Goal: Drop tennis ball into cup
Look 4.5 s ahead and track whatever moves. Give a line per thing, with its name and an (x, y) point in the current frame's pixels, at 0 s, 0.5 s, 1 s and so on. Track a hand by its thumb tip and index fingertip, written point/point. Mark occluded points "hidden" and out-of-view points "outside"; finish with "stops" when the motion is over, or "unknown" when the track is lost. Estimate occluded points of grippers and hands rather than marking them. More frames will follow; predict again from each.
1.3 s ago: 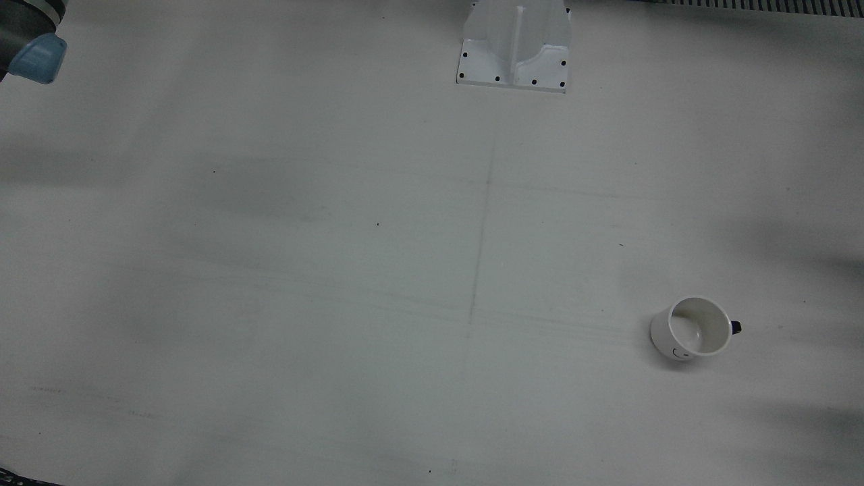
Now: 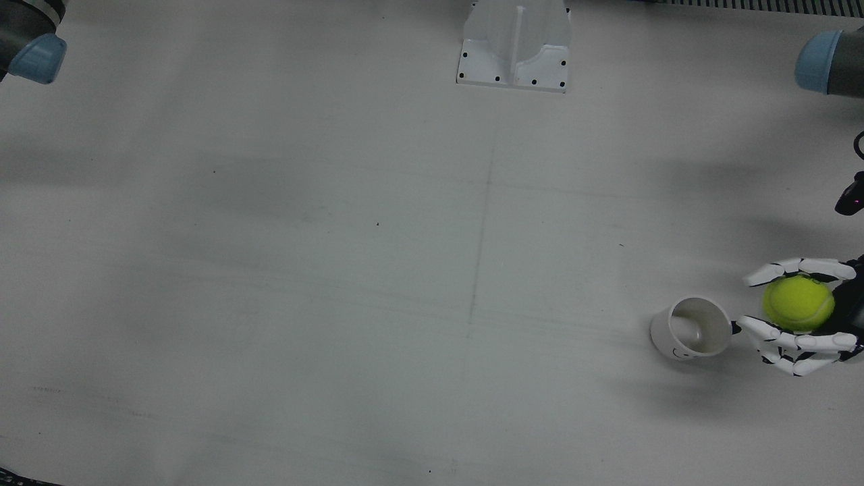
yellow tennis ball: (798, 302) (760, 308) (736, 315) (723, 322) (709, 330) (701, 333) (694, 334) stops
robot hand: (745, 282)/(741, 320) (712, 288)/(705, 327) (699, 291)/(690, 339) (700, 293)/(694, 355) (702, 295)/(697, 371) outside outside outside outside outside

